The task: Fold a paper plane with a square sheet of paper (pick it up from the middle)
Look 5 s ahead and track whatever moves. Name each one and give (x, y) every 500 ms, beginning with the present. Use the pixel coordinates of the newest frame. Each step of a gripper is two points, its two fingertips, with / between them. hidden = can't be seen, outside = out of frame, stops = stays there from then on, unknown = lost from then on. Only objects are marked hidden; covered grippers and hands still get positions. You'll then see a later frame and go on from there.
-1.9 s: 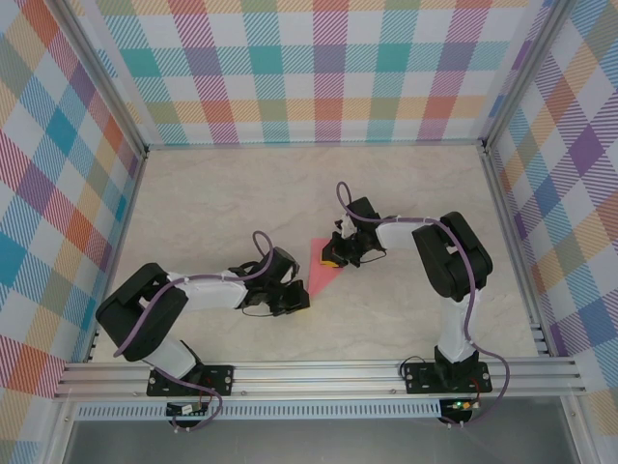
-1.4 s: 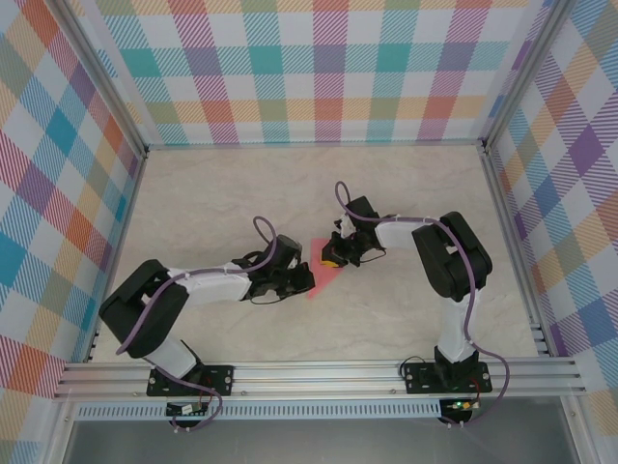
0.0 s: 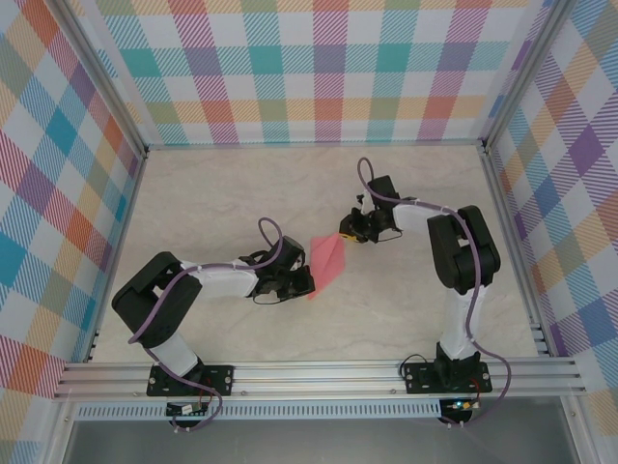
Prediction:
pink folded paper: (324, 262) (323, 262) (323, 262) (321, 262) (313, 253) (307, 241) (307, 240) (307, 237) (307, 238) (306, 239) (291, 240)
robot's left gripper: (311, 288)/(312, 288) (293, 267)/(307, 263) (271, 276)/(291, 266) (275, 276)/(294, 262) (284, 275)/(301, 259) (296, 261)/(307, 245) (297, 247)/(301, 239) (297, 244)/(300, 239) (298, 246)/(300, 242) (299, 246)/(299, 245) (278, 241)/(278, 241)
robot's right gripper: (339, 234)/(342, 236) (334, 248)/(346, 256) (320, 263)/(329, 268) (315, 260)/(321, 264) (310, 252)/(310, 252) (305, 236)/(305, 236) (305, 235)/(306, 236) (305, 234)/(306, 236) (305, 234)/(307, 237) (305, 233)/(308, 238) (327, 225)/(347, 236)

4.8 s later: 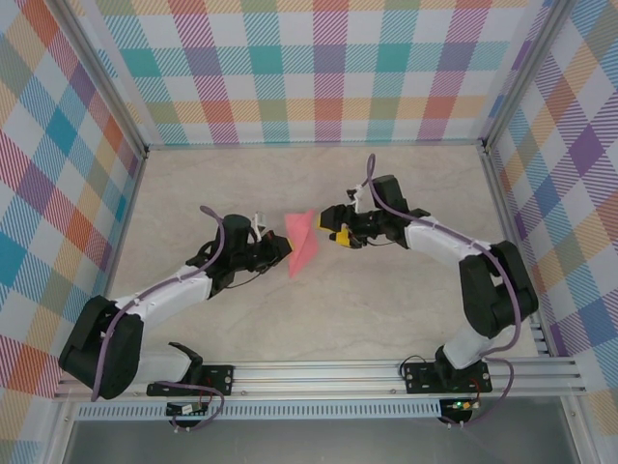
pink folded paper: (300, 240) (276, 241) (273, 245) (286, 252) (290, 254) (287, 252) (289, 252) (307, 255) (313, 254) stops
robot's left gripper: (292, 247)/(292, 247) (262, 245)/(262, 245) (272, 250)/(274, 250) (284, 250)/(305, 252) (228, 261)/(254, 249) (208, 278)/(233, 262) (212, 278)/(236, 262) (238, 275)/(258, 260) (271, 273)/(284, 261) (265, 268)/(279, 256) (247, 268)/(263, 253)
robot's right gripper: (316, 227)/(329, 238) (339, 238)/(365, 250) (348, 242)/(376, 254) (352, 244)/(380, 257) (292, 256)/(316, 260) (267, 263)/(284, 265) (273, 267)/(292, 268) (295, 272)/(311, 272) (311, 268)/(323, 272) (306, 253)/(323, 256) (296, 266)/(312, 267)

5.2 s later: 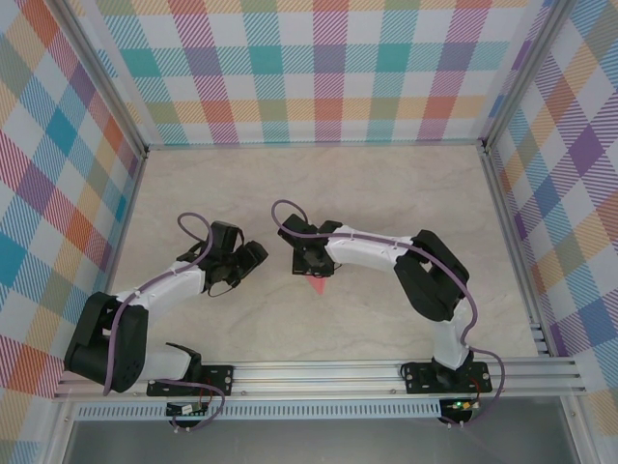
pink folded paper: (313, 253) (315, 255) (314, 263) (313, 269) stops
robot's left gripper: (246, 271)/(263, 256) (249, 274)/(265, 259) (266, 273)/(279, 261) (302, 251)/(307, 248) (305, 256)/(308, 255) (298, 261)/(300, 259) (292, 262)/(297, 258) (282, 280)/(293, 272) (294, 284)/(302, 277) (301, 279)/(301, 278) (302, 273)/(302, 273)
robot's right gripper: (301, 268)/(317, 269) (306, 269)/(321, 270) (307, 280)/(320, 278) (317, 288)/(325, 286) (319, 286)/(327, 285) (315, 277)/(324, 278) (316, 279)/(325, 281) (318, 275)/(325, 280) (318, 275)/(325, 280) (319, 270)/(331, 275) (319, 274)/(332, 268)

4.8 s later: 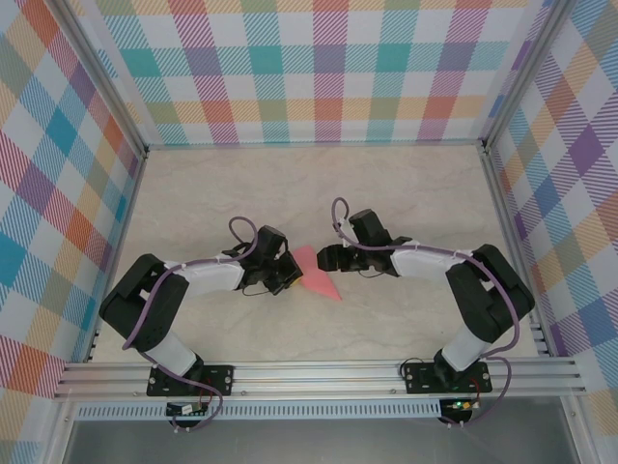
robot's left gripper: (300, 277)/(301, 277) (304, 269)/(304, 268) (303, 270)/(304, 270) (303, 271)/(303, 270) (299, 271)/(301, 269) (270, 258)/(281, 248) (267, 267)/(279, 257) (277, 265)/(288, 256) (290, 267)/(299, 261) (297, 262)/(303, 258) (303, 259)/(309, 255)
robot's right gripper: (318, 263)/(331, 262) (314, 285)/(325, 271) (305, 289)/(312, 274) (308, 284)/(312, 275) (307, 279)/(309, 275) (306, 271)/(306, 270) (306, 269)/(306, 269) (309, 270)/(309, 270) (311, 265)/(311, 265) (314, 265)/(314, 265) (316, 268)/(316, 268)

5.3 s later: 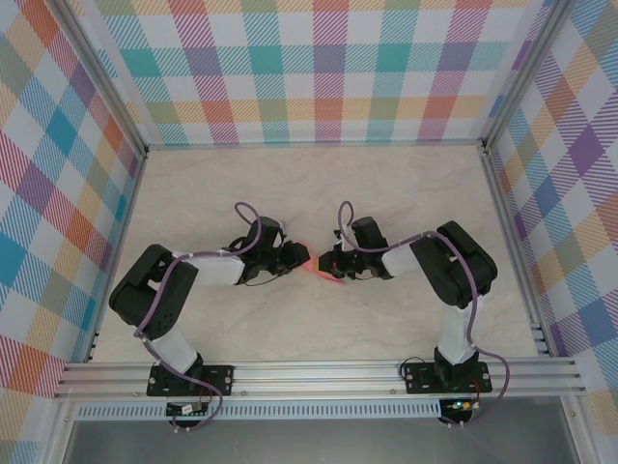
robot's left gripper: (305, 261)/(310, 258) (305, 262)/(309, 259) (304, 262)/(308, 260) (304, 263)/(308, 261) (304, 263)/(308, 261) (305, 262)/(308, 261) (306, 262)/(311, 259) (318, 266)/(323, 264) stops
robot's right gripper: (315, 268)/(315, 268) (315, 269)/(315, 269) (315, 269)/(315, 269) (315, 269)/(315, 269) (318, 266)/(323, 269) (324, 272)/(326, 273) (326, 274)/(326, 274) (326, 274)/(326, 274) (325, 272)/(328, 274) (332, 277)/(333, 277) (335, 275)/(338, 277)

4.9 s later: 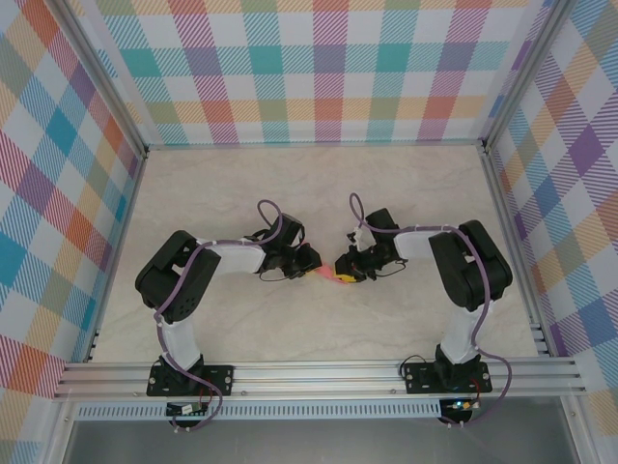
robot's right gripper: (333, 275)/(336, 277) (339, 280)/(340, 280) (342, 269)/(346, 270) (323, 276)/(325, 276) (330, 279)/(331, 279) (332, 277)/(334, 277) (337, 279)/(339, 279) (341, 279)/(343, 279) (342, 279)/(344, 279) (342, 280)/(344, 280) (345, 285)/(347, 285)

